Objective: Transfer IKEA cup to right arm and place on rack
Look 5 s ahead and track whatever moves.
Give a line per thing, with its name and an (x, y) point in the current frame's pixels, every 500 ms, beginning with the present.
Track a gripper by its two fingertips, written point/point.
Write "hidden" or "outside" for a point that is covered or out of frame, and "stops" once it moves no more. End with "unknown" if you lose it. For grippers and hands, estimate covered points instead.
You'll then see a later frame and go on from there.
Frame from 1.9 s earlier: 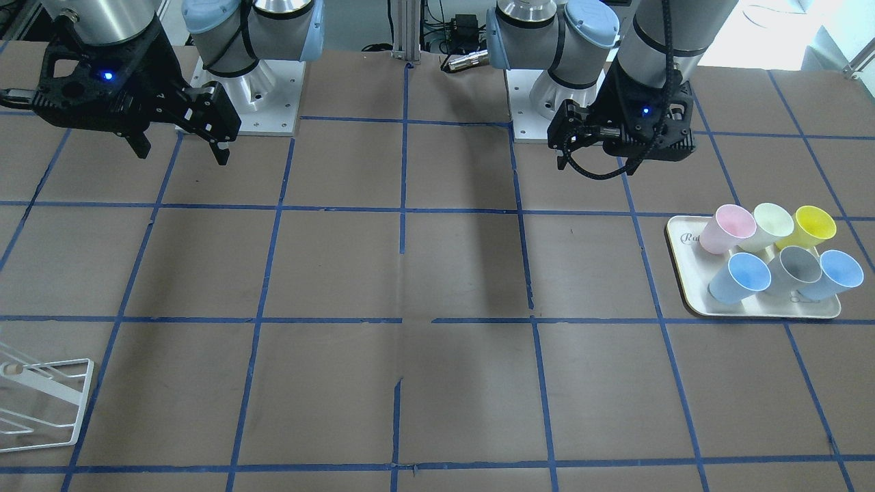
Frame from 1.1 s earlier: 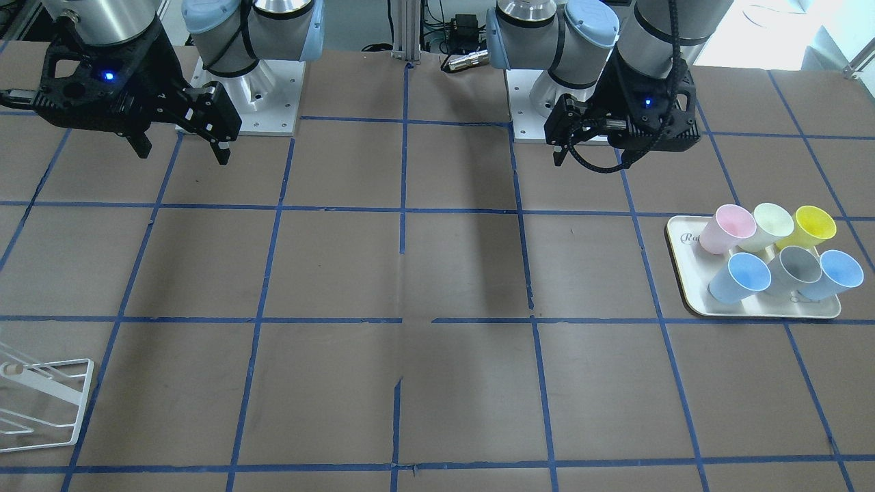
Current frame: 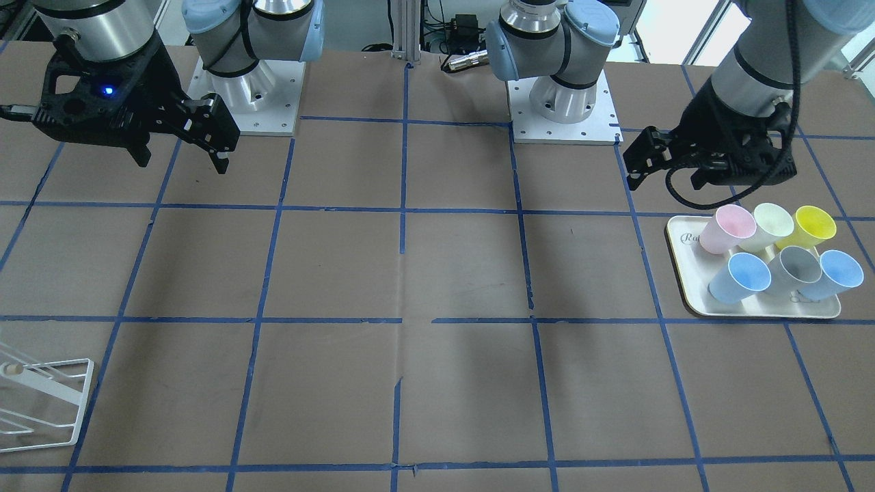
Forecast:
light blue cup: (740, 279) (740, 279) (740, 279) (740, 279) (740, 279) (740, 279) (739, 278) (733, 273) (720, 270) (632, 236) (543, 203)
robot's left gripper: (690, 185)/(632, 185) (748, 201)/(691, 193) (792, 233)/(737, 213) (814, 267)/(763, 239) (804, 288)/(758, 256) (790, 294)/(749, 262) (779, 292)/(745, 264) (756, 280)/(751, 275) (743, 279)/(741, 278) (666, 266)/(665, 265) (562, 231)/(561, 230)
robot's right gripper: (222, 167)/(150, 162) (222, 172)/(151, 166) (224, 174)/(153, 168) (225, 174)/(154, 168) (231, 174)/(161, 169) (232, 174)/(162, 170) (232, 174)/(162, 170) (232, 174)/(163, 170) (232, 174)/(163, 170) (239, 172)/(170, 177) (228, 171)/(158, 195)

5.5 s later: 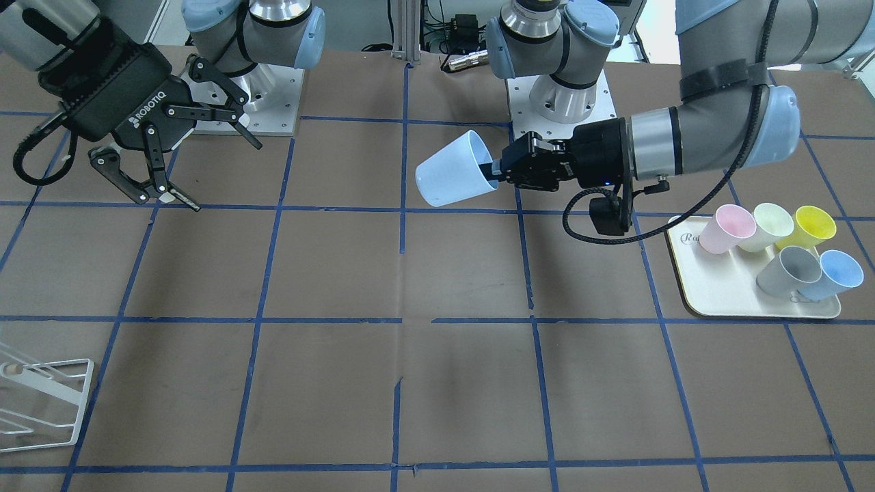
light blue cup: (455, 169) (406, 146) (359, 125) (358, 127) (355, 127) (350, 124) (347, 119) stops
robot's left gripper: (476, 176)/(475, 175) (405, 139)/(404, 138) (382, 133)/(382, 132) (381, 137)/(381, 136) (378, 136)/(377, 135) (373, 133)/(372, 132) (371, 128)/(370, 127) (364, 122)/(363, 121) (363, 118)/(362, 117) (363, 116)/(362, 115) (374, 123)/(363, 104)
robot's right gripper: (257, 147)/(202, 203) (281, 124)/(254, 189) (284, 82)/(276, 140) (281, 51)/(272, 107) (303, 38)/(289, 97) (321, 65)/(306, 123) (325, 83)/(310, 143) (335, 95)/(323, 155) (339, 103)/(328, 162) (340, 106)/(331, 156) (341, 101)/(333, 145)

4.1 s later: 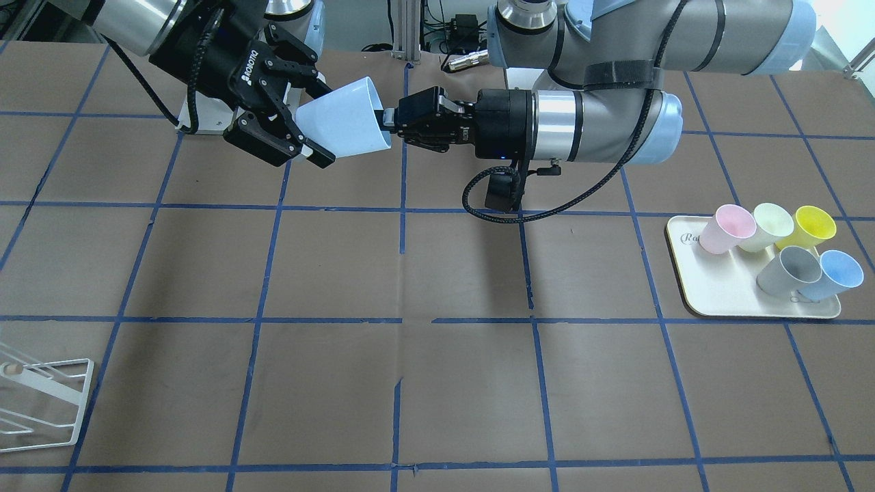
light blue cup: (343, 120) (344, 118) (346, 115) (303, 137) (239, 165) (115, 198) (57, 234) (17, 271) (8, 285) (4, 294) (3, 305)
robot's left gripper: (363, 118)/(362, 117) (362, 115)/(362, 113) (379, 126)/(366, 104) (399, 133)/(383, 112) (453, 152)/(432, 137) (563, 184)/(520, 177) (649, 189)/(591, 191) (655, 181)/(595, 188) (628, 179)/(568, 182) (638, 187)/(577, 187) (637, 189)/(577, 189)
robot's right gripper: (340, 105)/(329, 161) (340, 105)/(331, 154) (341, 100)/(333, 144) (317, 115)/(307, 159) (237, 144)/(221, 185) (107, 173)/(83, 215) (5, 198)/outside outside outside outside outside

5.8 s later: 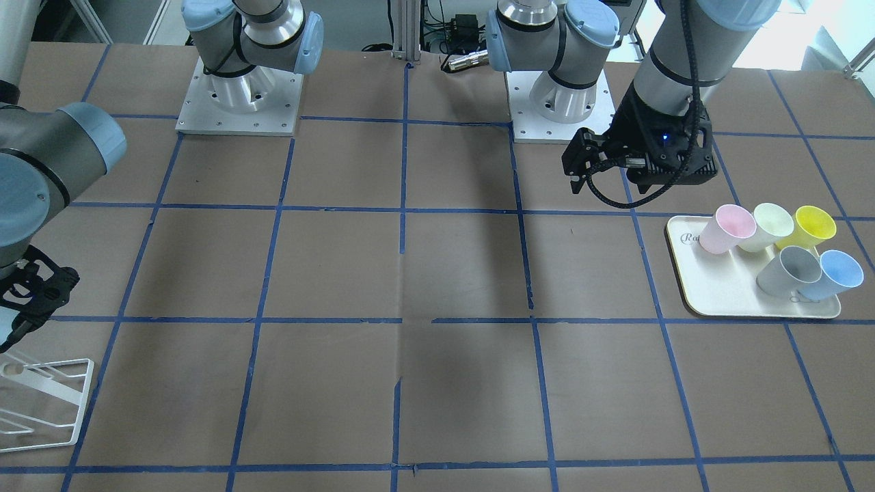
light blue cup: (3, 323) (3, 329) (11, 336) (20, 343) stops
robot's right gripper: outside outside outside (2, 301)/outside outside (25, 275)/outside (162, 214)/(85, 243) (211, 161)/(134, 165) (226, 175)/(153, 172) (221, 171)/(148, 167) (221, 166)/(149, 162)

